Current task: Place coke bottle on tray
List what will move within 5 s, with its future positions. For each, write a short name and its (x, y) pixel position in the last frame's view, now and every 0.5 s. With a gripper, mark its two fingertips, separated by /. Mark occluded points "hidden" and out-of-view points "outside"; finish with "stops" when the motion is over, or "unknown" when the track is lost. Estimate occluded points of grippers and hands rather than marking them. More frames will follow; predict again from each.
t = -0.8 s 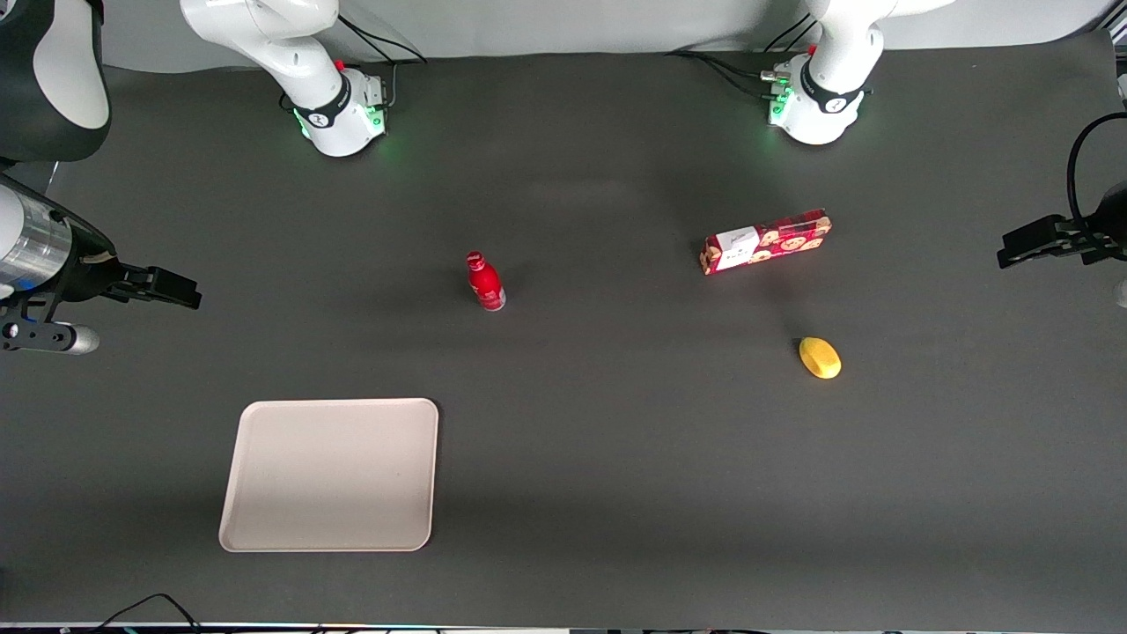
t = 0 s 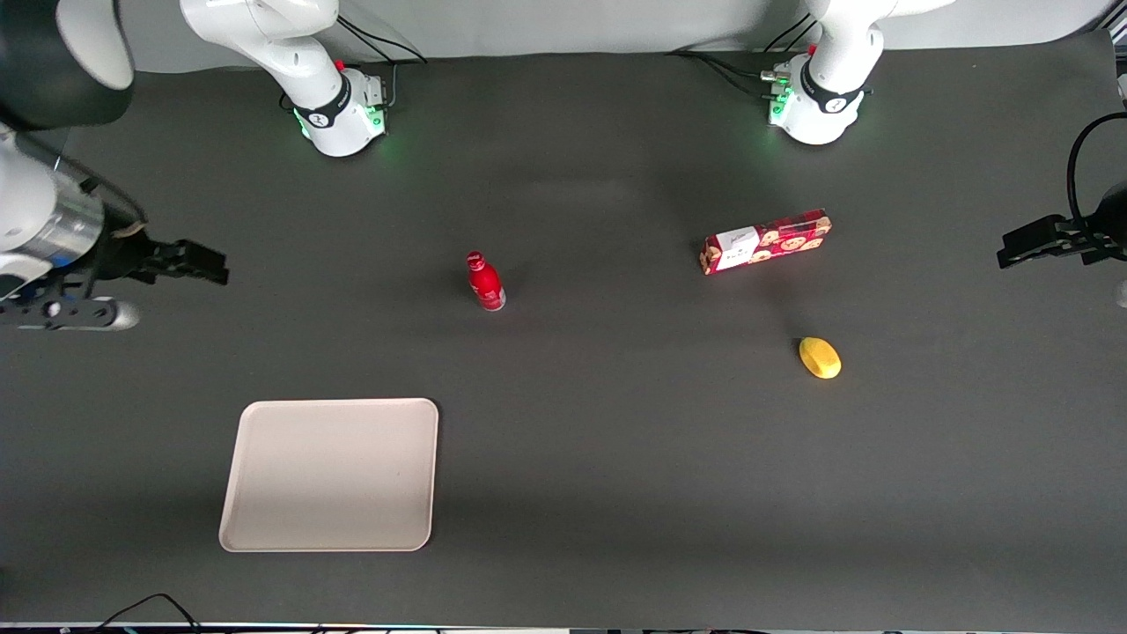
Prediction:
red coke bottle: (486, 282) (486, 282) (486, 282) (486, 282) (486, 282) (480, 285) (422, 278) (283, 285) (187, 343) (204, 419) (229, 454)
gripper: (159, 277)/(225, 278) (331, 206)/(397, 208) (432, 235)/(485, 243) (442, 253)/(491, 262) (450, 258)/(488, 265) (462, 264)/(478, 267) (403, 252)/(423, 255) (239, 254)/(264, 253) (119, 321)/(143, 316) (166, 422)/(187, 417) (193, 448)/(212, 443)

